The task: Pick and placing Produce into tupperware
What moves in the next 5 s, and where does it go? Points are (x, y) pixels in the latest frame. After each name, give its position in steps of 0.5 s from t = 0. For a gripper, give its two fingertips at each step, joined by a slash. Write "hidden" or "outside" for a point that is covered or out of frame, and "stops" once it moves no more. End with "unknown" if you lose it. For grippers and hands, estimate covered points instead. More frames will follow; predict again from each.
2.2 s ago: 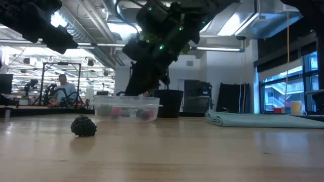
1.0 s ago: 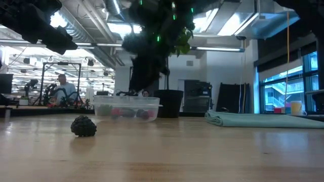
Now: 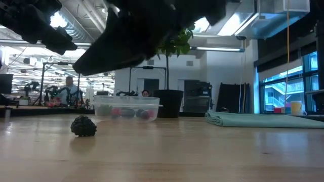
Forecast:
blackberry: (84, 126) (84, 126) (84, 126) (84, 126) (87, 118) (103, 80) (125, 57) (130, 91) (133, 112) (131, 112) (130, 112)
robot's right gripper: (75, 68)/(81, 71) (85, 89)/(91, 90) (75, 95)/(86, 95) (71, 132)/(81, 125) (74, 131)/(80, 128) (97, 71)/(100, 73) (128, 52)/(131, 55) (132, 93)/(135, 93) (132, 111)/(136, 111) (131, 111)/(135, 110) (129, 73)/(133, 74)

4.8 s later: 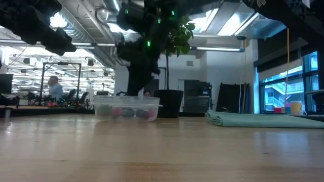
robot's left gripper: (75, 49)/(65, 43) (73, 53)/(64, 46) (72, 55)/(63, 48) (72, 55)/(63, 48) (73, 54)/(63, 48) (73, 54)/(63, 48) (56, 51)/(40, 40) (32, 58)/(10, 46) outside outside outside
robot's right gripper: (129, 95)/(133, 95) (138, 44)/(140, 46) (167, 7)/(168, 10) (191, 31)/(193, 32) (221, 52)/(220, 54) (231, 62)/(230, 64) (231, 62)/(230, 65) (232, 65)/(231, 68) (235, 72)/(234, 74) stops

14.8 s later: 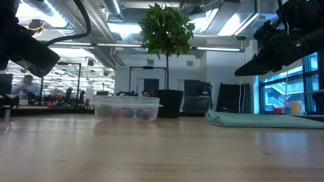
red raspberry: hidden hidden hidden hidden hidden hidden (47, 95) (112, 74) (131, 86) (129, 105) (131, 107)
robot's left gripper: outside outside outside outside outside outside (60, 92)/(59, 91) (117, 75)/(119, 74) (132, 86)/(135, 85) (130, 102)/(133, 103) (132, 102)/(135, 102)

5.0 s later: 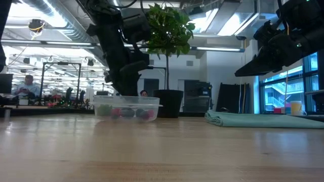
robot's left gripper: (132, 102)/(135, 102) (132, 102)/(135, 102) (132, 102)/(136, 102) (131, 84)/(135, 83) (97, 52)/(96, 46) (36, 42)/(28, 29) outside outside outside outside outside

